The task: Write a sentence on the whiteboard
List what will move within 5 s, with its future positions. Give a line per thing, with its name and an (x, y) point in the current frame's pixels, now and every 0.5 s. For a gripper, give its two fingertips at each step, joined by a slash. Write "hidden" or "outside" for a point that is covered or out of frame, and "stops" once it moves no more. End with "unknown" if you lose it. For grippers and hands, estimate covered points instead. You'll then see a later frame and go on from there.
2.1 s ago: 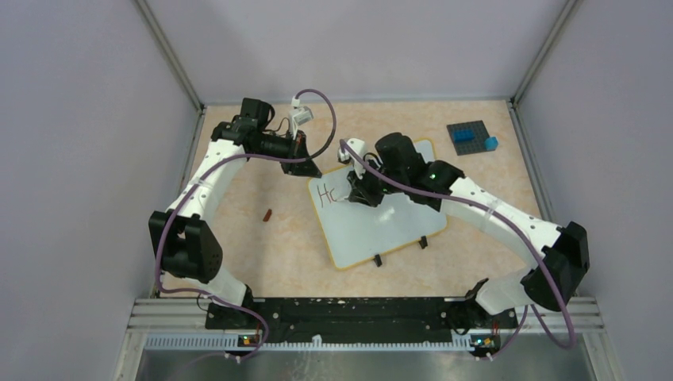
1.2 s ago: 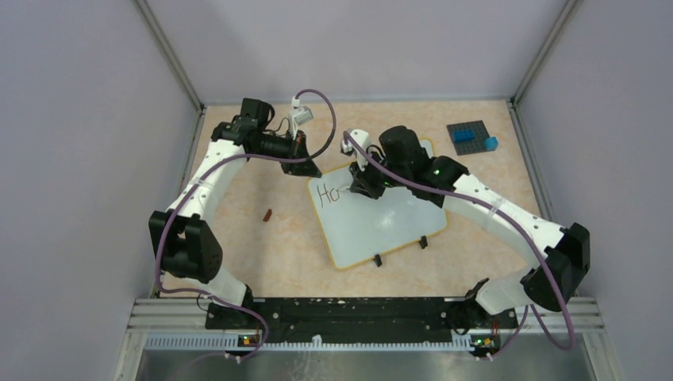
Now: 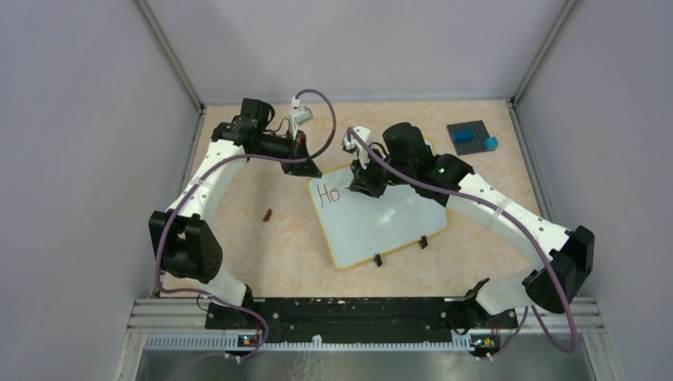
white marker with red tip: (356, 185) (355, 184) (356, 184) (356, 183) (361, 191) (359, 202) (362, 187) (361, 186) (363, 183) (365, 188) (364, 192)
robot's right gripper: (351, 185)/(352, 183) (353, 183)/(354, 181) (354, 182)/(355, 180) (355, 181)/(356, 179) (359, 189)/(360, 187) (356, 208)/(357, 206) (358, 186)/(359, 184) (357, 186)/(358, 184) (360, 182)/(361, 180) (363, 188)/(364, 187) (357, 195)/(358, 193)

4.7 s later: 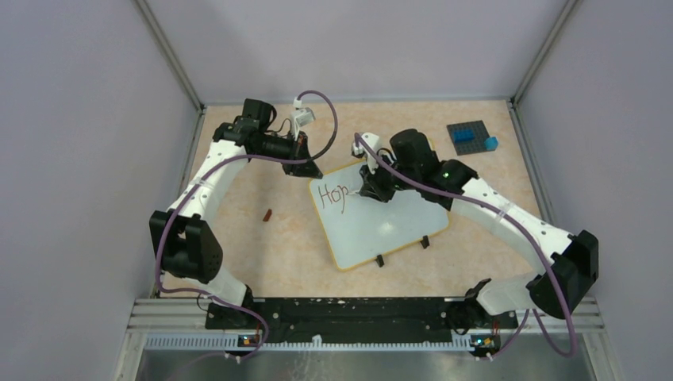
white marker with red tip: (366, 190) (362, 194) (366, 191) (369, 187) (375, 184) (376, 177) (369, 182) (372, 187) (376, 189) (382, 188) (389, 182)
robot's right gripper: (361, 191)/(362, 189) (358, 195)/(359, 193) (367, 187)/(368, 186) (365, 188)/(366, 186) (373, 184)/(374, 182) (372, 176)/(373, 174) (364, 183)/(365, 181) (366, 190)/(367, 189) (375, 188)/(376, 187) (377, 189)/(378, 188) (388, 180)/(389, 179)

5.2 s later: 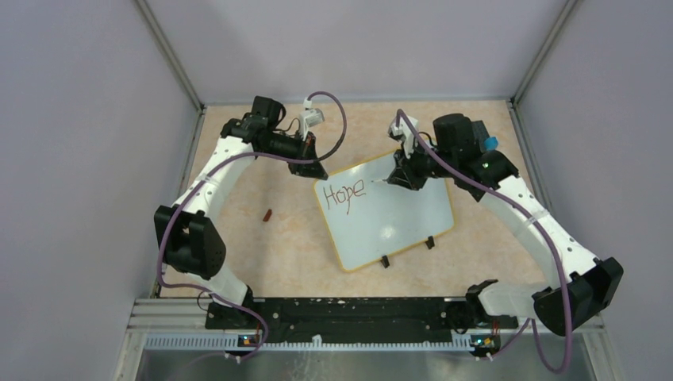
white marker with red tip: (392, 179) (395, 172) (393, 169) (392, 174) (394, 184) (391, 194) (389, 189) (390, 181) (396, 178) (402, 175) (400, 173)
robot's right gripper: (389, 178)/(390, 176) (393, 171)/(395, 169) (390, 167)/(391, 165) (388, 172)/(389, 170) (392, 184)/(393, 182) (387, 198)/(388, 196) (384, 183)/(385, 182) (387, 181)/(388, 179) (394, 177)/(395, 176) stops

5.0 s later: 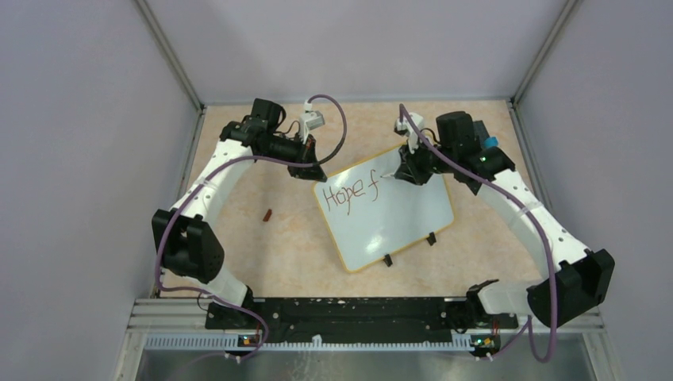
white marker with red tip: (400, 173) (397, 176) (402, 175) (407, 175) (403, 173) (400, 173) (409, 168) (408, 168) (413, 180) (412, 176) (415, 166)
robot's right gripper: (397, 173)/(398, 172) (395, 176)/(396, 174) (400, 185)/(401, 183) (404, 174)/(405, 173) (399, 172)/(400, 171) (395, 174)/(396, 172) (406, 168)/(407, 167) (406, 169)/(407, 167) (410, 181)/(411, 180) (409, 178)/(410, 177) (412, 166)/(413, 165)

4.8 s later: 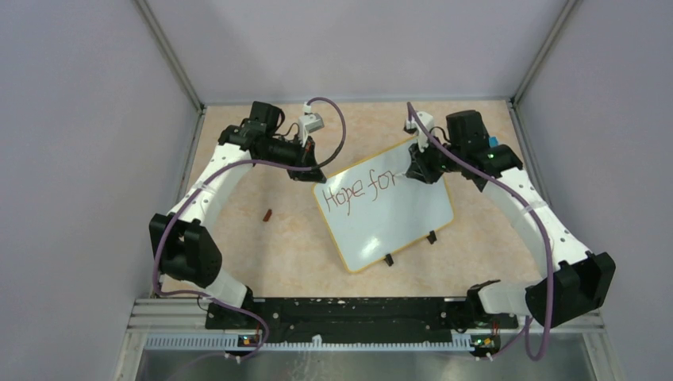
white marker with red tip: (411, 172) (415, 165) (410, 183) (417, 177) (424, 172) (427, 171) (431, 170) (432, 170) (431, 170) (433, 166) (434, 163)
robot's left gripper: (327, 180)/(327, 180) (327, 180)/(327, 180) (328, 179)/(328, 179) (332, 179)/(332, 180) (333, 183)/(333, 183) (334, 176)/(335, 178) (346, 176)/(346, 176) stops
robot's right gripper: (409, 172)/(410, 171) (412, 166)/(413, 164) (405, 184)/(406, 182) (397, 207)/(397, 205) (419, 173)/(420, 171) (426, 176)/(427, 174) (431, 170)/(432, 168) (430, 170)/(431, 168) (428, 170)/(429, 168) (431, 167)/(432, 165) (433, 167)/(434, 166)

